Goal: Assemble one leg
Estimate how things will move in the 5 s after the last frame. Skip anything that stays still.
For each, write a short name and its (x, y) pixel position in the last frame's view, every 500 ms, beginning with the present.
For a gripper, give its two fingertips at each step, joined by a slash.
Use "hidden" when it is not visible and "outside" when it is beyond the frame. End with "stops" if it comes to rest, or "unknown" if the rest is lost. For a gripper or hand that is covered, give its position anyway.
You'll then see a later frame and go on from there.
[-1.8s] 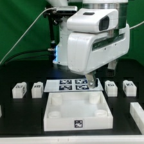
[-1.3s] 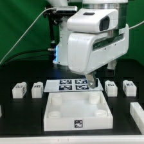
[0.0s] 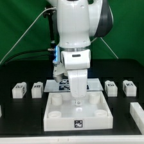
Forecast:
white square tabletop: (78, 110) (77, 111) (77, 112) (86, 117) (102, 120) (105, 122) stops
gripper: (79, 104)/(77, 95) (78, 101)/(77, 98) (78, 100)/(78, 99) (83, 103)/(83, 103) (103, 108)/(102, 108) (102, 109)/(102, 107) (103, 113)/(100, 104) (103, 114)/(100, 103) (105, 109)/(104, 99) (123, 91)/(135, 84) (119, 91)/(139, 86)

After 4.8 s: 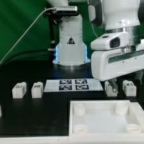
white table leg with tags: (130, 88) (130, 88) (130, 88) (130, 88) (130, 88) (131, 88) (131, 88) (129, 81) (128, 68) (121, 59) (109, 54)
gripper: (119, 92)/(136, 86) (128, 86)/outside (129, 85)/outside (126, 84)/outside (123, 89)/(143, 88) (128, 90)/(139, 89) (129, 90)/(138, 89) (129, 90)/(137, 89) (123, 63)/(133, 62) (124, 61)/(135, 60) (105, 44)/(119, 43)

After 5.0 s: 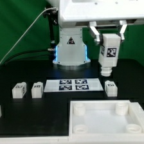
white table leg with tags: (109, 54) (105, 64) (133, 85) (143, 86) (132, 102) (135, 104) (137, 107) (136, 107) (136, 110) (136, 114) (136, 115)
gripper: (105, 44)/(119, 43) (98, 50)/(111, 50) (121, 71)/(135, 69) (141, 74)/outside (125, 92)/(139, 90) (130, 96)/(143, 94) (132, 99)/outside (128, 97)/(141, 94) (130, 100)/(143, 97) (129, 106)/(143, 103) (128, 108)/outside

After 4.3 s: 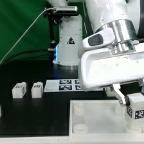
white table leg with tags: (135, 113) (136, 114) (136, 115) (136, 116) (136, 116) (137, 116) (139, 115) (139, 116) (138, 116) (136, 114) (135, 113)
gripper: (129, 105)/(142, 102) (130, 106)/(143, 104) (122, 109)/outside (122, 110)/outside (124, 104)/outside (124, 104)/outside (132, 107)/outside (134, 106)/outside (131, 105)/outside (134, 103)/outside (140, 103)/outside

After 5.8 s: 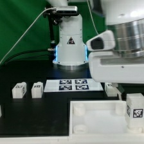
white table leg with tags: (135, 113) (135, 113) (134, 112) (133, 112) (133, 113) (136, 113) (138, 114) (137, 113) (136, 113) (136, 113) (135, 114)
gripper: (128, 100)/outside (126, 106)/outside (125, 108)/(143, 103) (125, 107)/(139, 107) (125, 104)/(133, 109) (132, 101)/(141, 110) (123, 102)/outside (116, 108)/outside (125, 107)/(139, 104) (130, 105)/(142, 109) (133, 103)/(139, 109)

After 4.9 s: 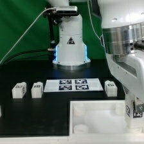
white table leg with tags: (135, 114) (135, 114) (136, 114) (136, 115) (136, 115) (135, 116) (135, 116) (135, 116) (135, 116) (134, 116) (137, 117)
gripper: (133, 103)/(139, 109) (127, 102)/outside (120, 105)/outside (129, 105)/outside (131, 104)/outside (134, 102)/(140, 108) (129, 103)/(143, 111) (120, 106)/outside (122, 108)/outside (126, 106)/(140, 109) (133, 103)/(136, 110)

